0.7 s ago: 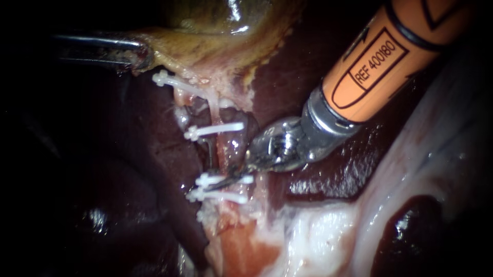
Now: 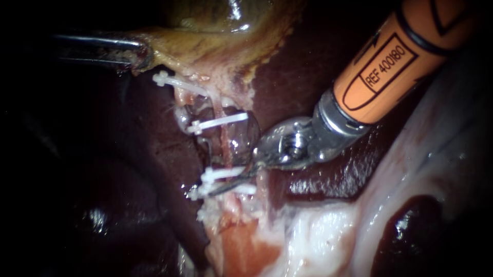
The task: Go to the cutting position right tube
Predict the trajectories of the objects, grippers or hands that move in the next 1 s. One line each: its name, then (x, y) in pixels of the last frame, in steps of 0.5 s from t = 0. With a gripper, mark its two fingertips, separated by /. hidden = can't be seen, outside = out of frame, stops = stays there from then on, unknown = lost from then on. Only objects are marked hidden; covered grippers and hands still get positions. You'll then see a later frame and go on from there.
white surgical clip: (219, 122) (215, 122) (209, 125)
right gripper: (203, 181)/(198, 198) (198, 140)/(203, 179) (180, 142)/(180, 178)

